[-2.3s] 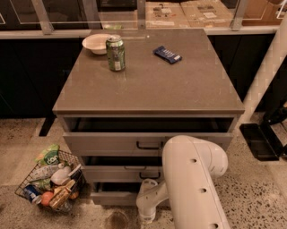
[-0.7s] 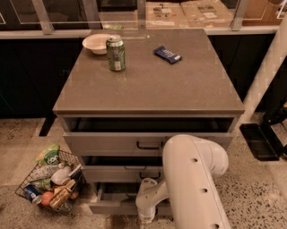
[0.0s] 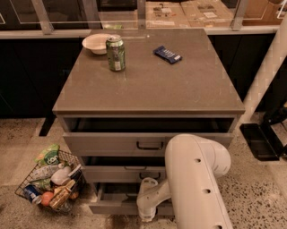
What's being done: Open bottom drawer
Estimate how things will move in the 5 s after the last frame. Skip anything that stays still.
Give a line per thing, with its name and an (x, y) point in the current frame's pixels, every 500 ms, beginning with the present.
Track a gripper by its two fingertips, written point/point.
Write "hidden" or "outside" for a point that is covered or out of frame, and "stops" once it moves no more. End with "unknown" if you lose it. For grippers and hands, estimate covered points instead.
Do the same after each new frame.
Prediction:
grey drawer with black handle: (148, 198) (148, 198) (148, 199) (148, 199) (148, 201) (148, 202) (148, 203) (148, 203) (148, 205) stops
white robot gripper: (148, 209)/(148, 215) (148, 210)/(148, 215) (148, 211)/(148, 216) (148, 212)/(148, 218) (148, 214)/(148, 219) (148, 216)/(148, 222) (147, 218)/(147, 224) (147, 219)/(147, 225) (147, 221)/(147, 226) (146, 223)/(146, 227) (146, 224)/(146, 227)

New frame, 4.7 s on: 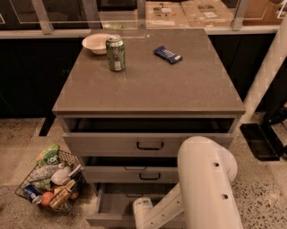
grey drawer with black handle: (148, 206) (148, 207) (148, 207) (148, 206) (148, 202) (147, 200) stops
white robot gripper: (146, 224)/(146, 227) (146, 224)/(146, 227) (146, 224)/(146, 227) (147, 219)/(147, 227) (148, 211)/(148, 227) (150, 204)/(151, 227) (156, 198)/(158, 225) (162, 192)/(165, 223) (163, 198)/(166, 216) (164, 203)/(165, 211) (168, 204)/(169, 208)

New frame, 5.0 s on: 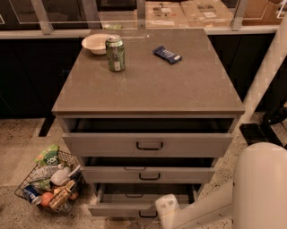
grey drawer with black handle: (147, 199) (147, 199) (147, 199) (147, 199) (147, 200) (147, 202) (148, 204) (147, 207) (147, 209) (147, 212) (147, 216)
white robot gripper: (168, 204)/(169, 208) (175, 201)/(176, 205) (176, 199)/(178, 202) (173, 197)/(175, 200) (172, 200)/(174, 203) (173, 204)/(175, 207) (173, 208)/(176, 211) (173, 212)/(176, 214) (173, 216)/(175, 219) outside outside

